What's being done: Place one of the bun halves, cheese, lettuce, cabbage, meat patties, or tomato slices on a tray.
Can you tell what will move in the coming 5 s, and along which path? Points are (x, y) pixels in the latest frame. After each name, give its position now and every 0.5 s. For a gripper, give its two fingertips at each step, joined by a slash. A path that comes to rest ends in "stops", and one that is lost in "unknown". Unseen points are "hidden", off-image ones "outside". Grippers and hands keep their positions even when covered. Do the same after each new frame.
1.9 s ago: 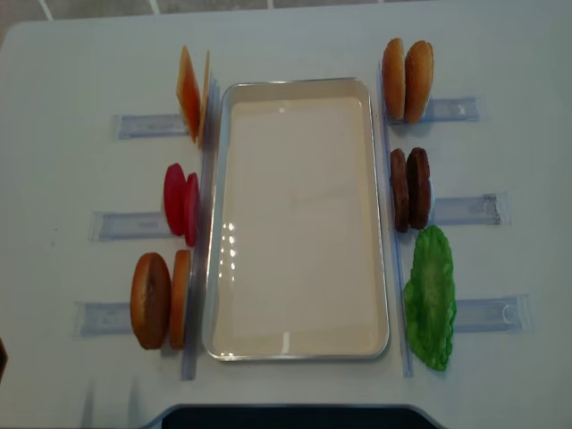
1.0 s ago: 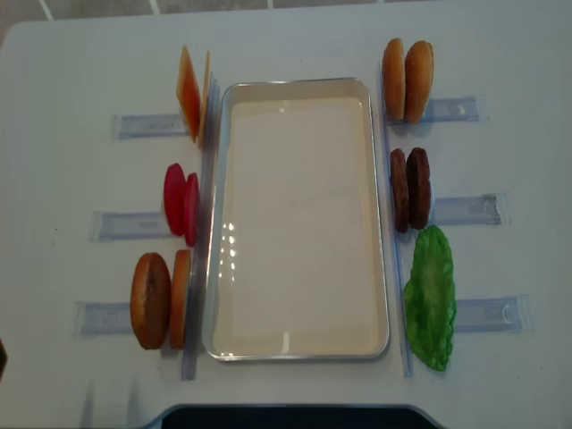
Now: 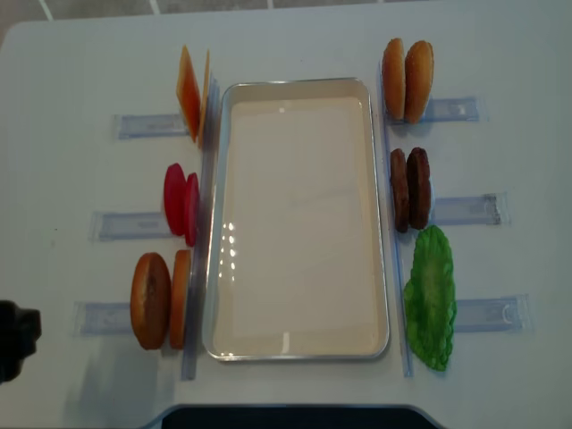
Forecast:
flat bun half: (181, 298) (181, 298) (181, 298) (181, 298) (181, 298) (181, 298) (181, 298) (190, 288) (212, 265) (234, 242) (278, 244)
black robot gripper: (18, 374)/(0, 381) (61, 249)/(9, 259) (99, 245)/(48, 254) (138, 242)/(87, 248) (190, 269)/(140, 272) (201, 281)/(152, 281) (200, 289)/(161, 287) (204, 283)/(175, 283) (215, 261)/(194, 265) (228, 239)/(214, 247) (270, 239)/(260, 247)

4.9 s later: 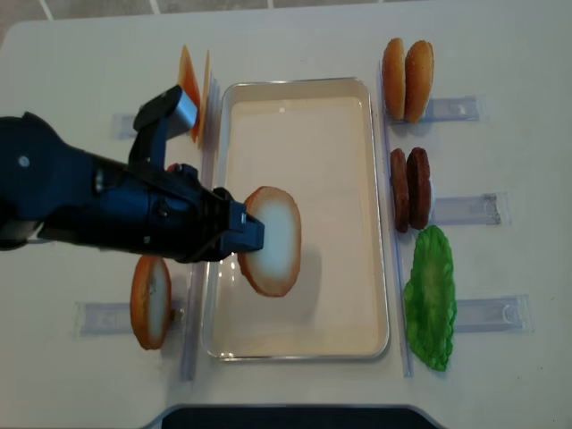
flat bun half: (270, 241) (302, 251) (304, 269) (300, 276) (297, 283) stops
black robot gripper: (262, 237)/(251, 245) (295, 245)/(286, 252) (298, 262)/(290, 268) (276, 256)/(263, 263) (254, 251)/(236, 257) (181, 248)/(159, 254) (61, 260)/(36, 270) (41, 316)/(14, 342) (32, 333)/(6, 353) (24, 346)/(0, 362) (24, 346)/(0, 362)

